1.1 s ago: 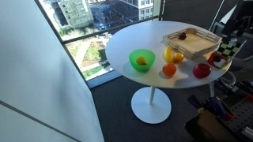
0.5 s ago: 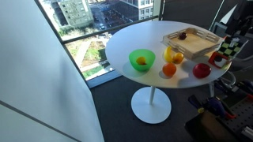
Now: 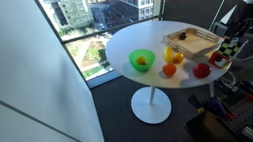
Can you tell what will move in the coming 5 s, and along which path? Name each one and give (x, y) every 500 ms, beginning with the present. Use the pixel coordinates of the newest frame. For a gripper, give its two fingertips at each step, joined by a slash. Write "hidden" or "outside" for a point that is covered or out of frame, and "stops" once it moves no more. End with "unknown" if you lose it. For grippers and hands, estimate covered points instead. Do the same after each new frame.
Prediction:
green and black checkered soft cube: (230, 48) (230, 48) (230, 47) (230, 45) (227, 39) (218, 37) (210, 37) (203, 37) (197, 39) (194, 42) (191, 45)
gripper: (239, 38)/(227, 43) (236, 41)/(227, 45) (233, 42)/(228, 44) (231, 40)/(229, 41) (229, 35)/(226, 36) (220, 33)/(218, 34) (212, 33)/(209, 34) (204, 34)/(202, 35) (199, 35)/(195, 37) (202, 34)/(191, 37) (204, 31)/(192, 35)

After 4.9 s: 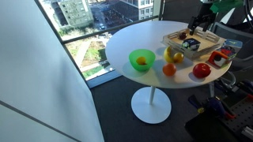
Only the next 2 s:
gripper: (204, 32)/(191, 35) (208, 31)/(195, 35) (219, 29)/(205, 34) (230, 25)/(215, 31) (235, 20)/(220, 26)

